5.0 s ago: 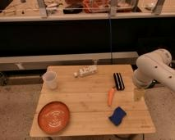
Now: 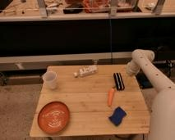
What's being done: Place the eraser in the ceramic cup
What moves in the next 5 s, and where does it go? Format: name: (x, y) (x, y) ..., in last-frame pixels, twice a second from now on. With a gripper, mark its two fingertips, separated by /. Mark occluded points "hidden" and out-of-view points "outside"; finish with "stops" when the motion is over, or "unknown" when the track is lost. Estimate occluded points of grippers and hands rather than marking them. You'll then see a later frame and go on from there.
robot's right gripper: (125, 87)/(121, 73) (125, 87)/(120, 74) (125, 87)/(120, 74) (128, 88)/(116, 77) (129, 87)/(114, 82) (127, 87)/(112, 82) (126, 88)/(111, 83) (126, 88)/(111, 85) (125, 89)/(110, 85) stops

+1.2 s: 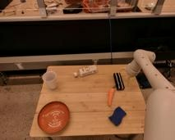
robot's right gripper: (127, 87)/(119, 74) (129, 88)/(116, 79) (129, 87)/(114, 82) (127, 87)/(113, 83) (126, 88)/(111, 83) (125, 88)/(110, 85) (125, 89)/(110, 86) (125, 89)/(110, 86) (124, 89)/(112, 87) (120, 89)/(117, 88) (119, 88)/(117, 87)

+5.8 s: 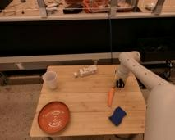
black striped eraser: (119, 79) (118, 77) (114, 73) (109, 69) (102, 67) (93, 65) (83, 63) (76, 63) (69, 64) (62, 64) (57, 65)
robot's right gripper: (117, 85)/(116, 85) (116, 83)/(115, 83) (111, 79)/(110, 79) (106, 76)/(105, 76) (100, 74)/(99, 74) (90, 72)/(89, 72) (83, 71)/(82, 71) (77, 70)/(76, 71) (69, 70)/(68, 71) (63, 71)/(62, 72) (60, 72)/(59, 72)

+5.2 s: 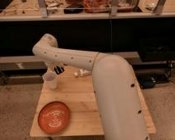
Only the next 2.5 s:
black striped eraser: (55, 66) (54, 66) (53, 67) (52, 67) (51, 68) (51, 69)
robot's right gripper: (58, 72)/(57, 73) (56, 72)/(55, 73) (56, 73)/(54, 73) (55, 73)/(54, 74) (54, 74)/(53, 74) (55, 74)/(51, 76)

